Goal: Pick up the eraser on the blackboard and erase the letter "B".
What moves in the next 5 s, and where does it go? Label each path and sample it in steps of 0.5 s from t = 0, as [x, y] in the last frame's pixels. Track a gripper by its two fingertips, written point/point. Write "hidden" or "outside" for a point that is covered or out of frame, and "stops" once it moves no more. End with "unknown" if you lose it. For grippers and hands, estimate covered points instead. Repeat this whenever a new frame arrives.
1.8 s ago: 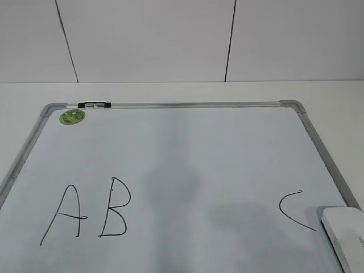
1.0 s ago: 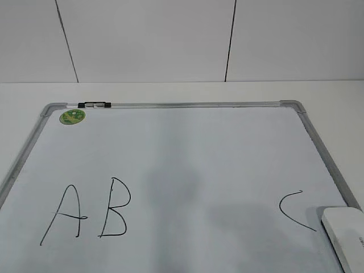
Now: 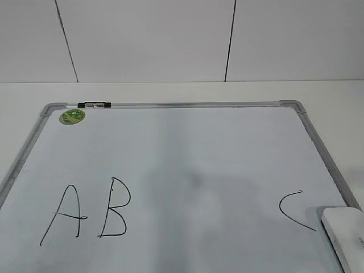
right gripper: outside outside outside outside outside outside outside outside [349, 234]/[363, 225] [348, 242]/[363, 232] [346, 251]/[363, 241]

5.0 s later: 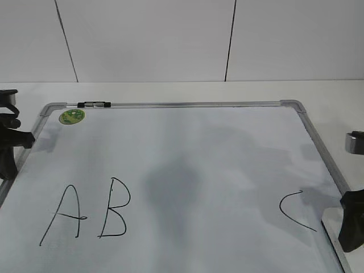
white board eraser: [354, 243] [354, 243] [354, 243] [354, 243] [355, 244] [356, 230] [308, 204] [218, 187] [170, 186] [165, 189] [143, 214]
right gripper: [346, 251]/[363, 241] [344, 255]/[363, 244] [337, 254]/[363, 243] [337, 261]/[363, 250] [338, 261]/[363, 250] [337, 239]/[363, 228] [285, 207]/[325, 195] [194, 191]/[239, 175] [150, 193]/[187, 172] [145, 200]/[179, 174] [124, 230]/[155, 194]

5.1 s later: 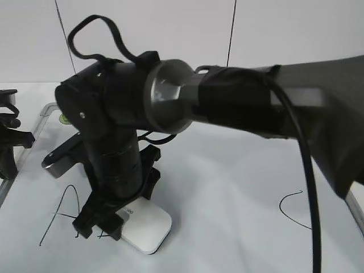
white board eraser: [136, 222] [133, 228] [148, 210] [163, 191] [140, 193] [128, 201] [134, 192] [147, 179] [140, 186] [125, 200] [137, 189]
right gripper: [117, 239]/[148, 201] [112, 244]/[144, 206] [128, 223]/[160, 191] [144, 203]/[176, 175] [120, 205]/[154, 178] [107, 214]/[142, 185] [114, 202]/[150, 177] [128, 189]/[162, 168] [121, 196]/[155, 171] [104, 212]/[140, 184] [116, 198]/[152, 174]

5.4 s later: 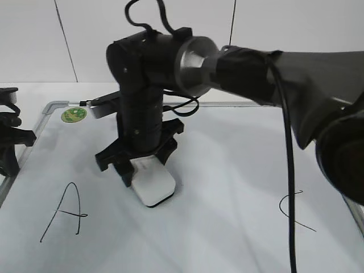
white board eraser: [147, 178] [128, 194] [157, 171] [210, 153] [273, 145] [308, 151] [321, 154] [322, 152] [320, 155] [318, 158] [317, 161]
right gripper: [127, 187]/[163, 165] [107, 204]/[145, 179] [136, 178]/[172, 161] [189, 158]/[228, 146] [250, 148]/[294, 139] [284, 153]/[328, 147] [299, 156]/[342, 151] [300, 155]/[343, 150] [299, 157]/[341, 152] [297, 161]/[339, 156] [296, 157]/[336, 157]

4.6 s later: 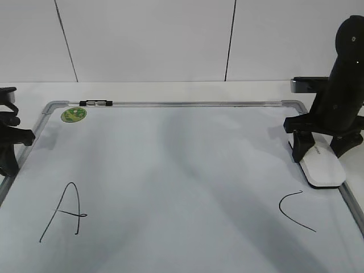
left gripper: [14, 176]/[6, 176] [14, 176]/[6, 176] [14, 176]/[6, 175] [12, 170]/[7, 169] [0, 149]/[0, 148] outside outside outside outside outside outside
right gripper: [296, 162]/[338, 158] [295, 151]/[335, 151] [296, 119]/[334, 120] [314, 76]/[351, 80] [338, 59]/[363, 64] outside outside outside outside outside outside

